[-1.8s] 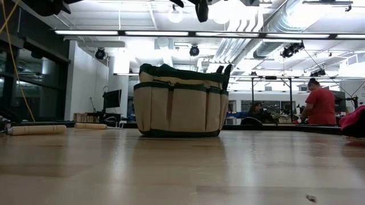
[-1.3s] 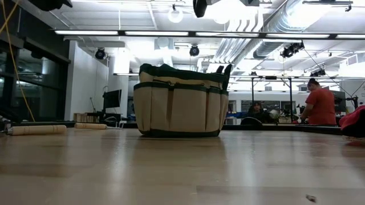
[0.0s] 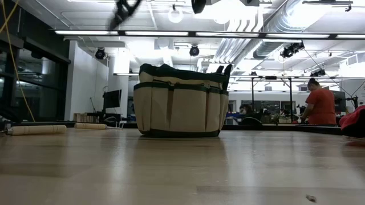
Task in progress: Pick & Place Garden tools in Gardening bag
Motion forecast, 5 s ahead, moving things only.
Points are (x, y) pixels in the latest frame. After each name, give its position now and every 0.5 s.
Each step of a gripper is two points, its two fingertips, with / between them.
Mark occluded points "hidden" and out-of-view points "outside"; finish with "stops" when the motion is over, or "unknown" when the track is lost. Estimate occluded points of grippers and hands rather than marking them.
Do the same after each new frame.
black pruning shears: (128, 5) (182, 10) (169, 22) (156, 28) (146, 20) (144, 33) (140, 42) (140, 52) (137, 51) (133, 50) (134, 48)

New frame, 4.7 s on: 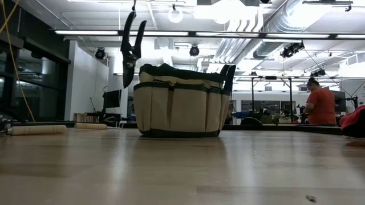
black pruning shears: (131, 49) (136, 48) (141, 47) (145, 46) (146, 48) (146, 49) (148, 47) (149, 46) (148, 42) (146, 41) (143, 41)

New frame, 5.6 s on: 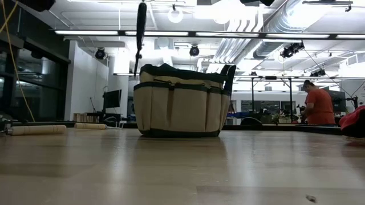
black pruning shears: (140, 40) (144, 44) (145, 45) (144, 46) (144, 49) (144, 50) (145, 49) (144, 50) (142, 51) (141, 52) (138, 51)

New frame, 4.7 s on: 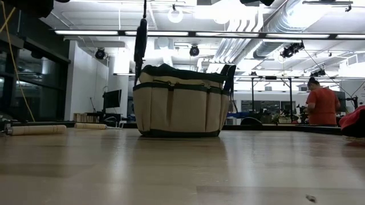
black pruning shears: (140, 53) (137, 49) (137, 53) (137, 58) (137, 66) (138, 72) (141, 73) (141, 78) (140, 81) stops
robot's left gripper: outside outside outside outside outside (144, 4)/(144, 4) (155, 1)/(155, 1) (162, 15)/(162, 15) (162, 30)/(162, 30) (169, 20)/(169, 20) (174, 29)/(174, 29)

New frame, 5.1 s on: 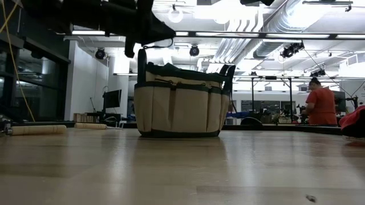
black pruning shears: (142, 81) (145, 84) (146, 89) (146, 92) stops
robot's left gripper: (175, 34)/(175, 34) (177, 42)/(177, 42) (175, 49)/(175, 49) (173, 54)/(173, 54) (174, 51)/(175, 50) (170, 40)/(172, 30) (153, 32)/(155, 23) (136, 31)/(137, 29) (127, 36)/(127, 36) (124, 53)/(130, 50) (118, 61)/(125, 58)
robot's right gripper: outside/(242, 3) outside/(242, 3) (241, 1)/(240, 6) (237, 6)/(236, 11) (236, 6)/(235, 11) (237, 6)/(235, 11) (236, 29)/(234, 32) (235, 45)/(229, 44) (230, 44)/(226, 41) (223, 70)/(215, 58) (210, 91)/(204, 75)

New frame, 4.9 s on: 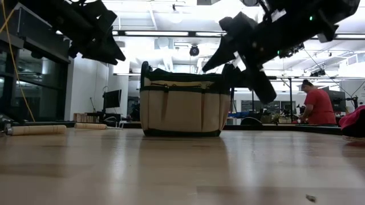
robot's left gripper: (118, 61)/(125, 58) (118, 61)/(125, 58) (118, 62)/(125, 58) (118, 63)/(125, 59) (118, 64)/(125, 59) (119, 65)/(125, 60) (119, 65)/(125, 60) (113, 68)/(120, 65) (100, 89)/(109, 88) (88, 108)/(97, 108) (80, 120)/(89, 122)
robot's right gripper: (210, 87)/(205, 71) (209, 86)/(205, 73) (205, 65)/(205, 63) (203, 63)/(203, 62) (201, 65)/(202, 64) (198, 65)/(199, 65) (202, 49)/(207, 51) (216, 44)/(220, 46) (230, 48)/(234, 49) (234, 60)/(237, 61) (234, 63)/(237, 64)

